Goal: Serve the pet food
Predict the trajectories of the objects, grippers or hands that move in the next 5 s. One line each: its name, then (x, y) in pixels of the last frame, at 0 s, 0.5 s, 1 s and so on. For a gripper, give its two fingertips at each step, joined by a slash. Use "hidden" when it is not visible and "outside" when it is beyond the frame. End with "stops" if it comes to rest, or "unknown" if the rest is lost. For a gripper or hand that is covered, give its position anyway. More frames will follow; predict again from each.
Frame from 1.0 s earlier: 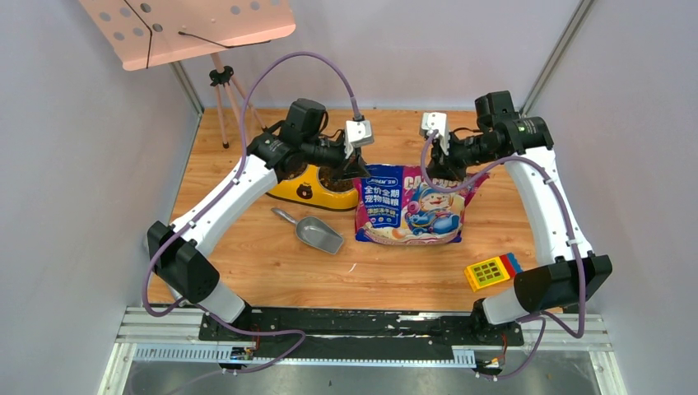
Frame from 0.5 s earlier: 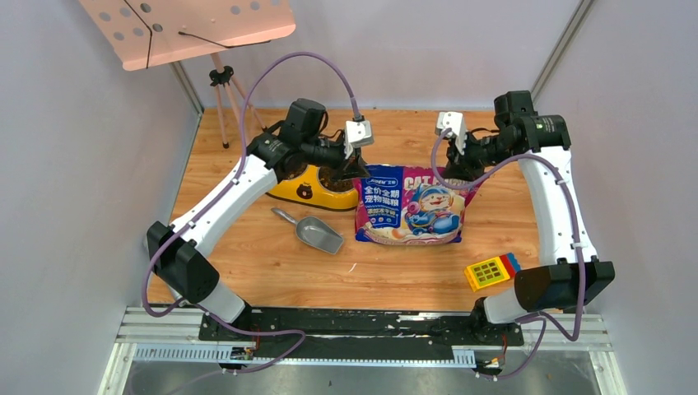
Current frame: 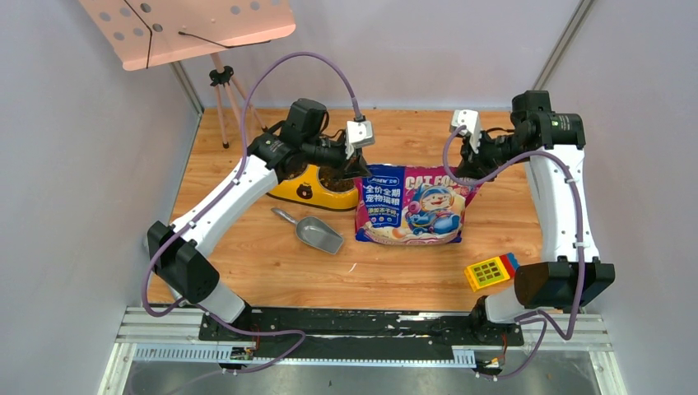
robot's left gripper: (370, 173)/(370, 173) (369, 173)/(369, 173) (373, 156)/(377, 178) (405, 168)/(407, 180) (406, 174)/(406, 175) (395, 175)/(395, 176) (370, 174)/(371, 176) (361, 176)/(361, 176) stops
robot's right gripper: (458, 174)/(458, 173) (475, 176)/(476, 174) (471, 180)/(479, 161) (438, 186)/(442, 167) (425, 172)/(425, 171) (422, 175)/(422, 174) (424, 175)/(424, 174) (424, 175)/(424, 174) (382, 174)/(383, 159) (365, 177)/(364, 164) (369, 174)/(369, 166)

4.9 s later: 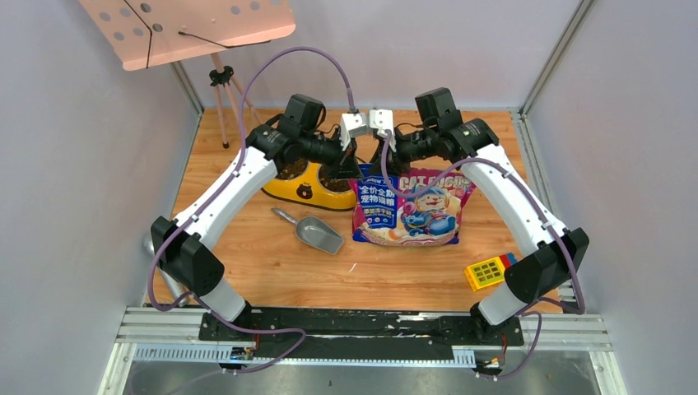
robot's left gripper: (363, 176)/(363, 176) (363, 176)/(363, 176) (362, 175)/(362, 175) (362, 174)/(362, 174) (361, 174)/(361, 174) (360, 173)/(360, 173) (359, 173)/(359, 173) (359, 174)/(359, 174) (345, 166)/(349, 174) (266, 146)/(293, 164) (233, 140)/(266, 151)
robot's right gripper: (368, 172)/(368, 167) (376, 175)/(376, 172) (386, 175)/(386, 173) (401, 177)/(402, 175) (423, 178)/(426, 170) (444, 171)/(444, 170) (462, 172)/(463, 168) (478, 172)/(478, 171) (489, 174)/(496, 164) (495, 169)/(528, 164) (519, 134)/(558, 142)

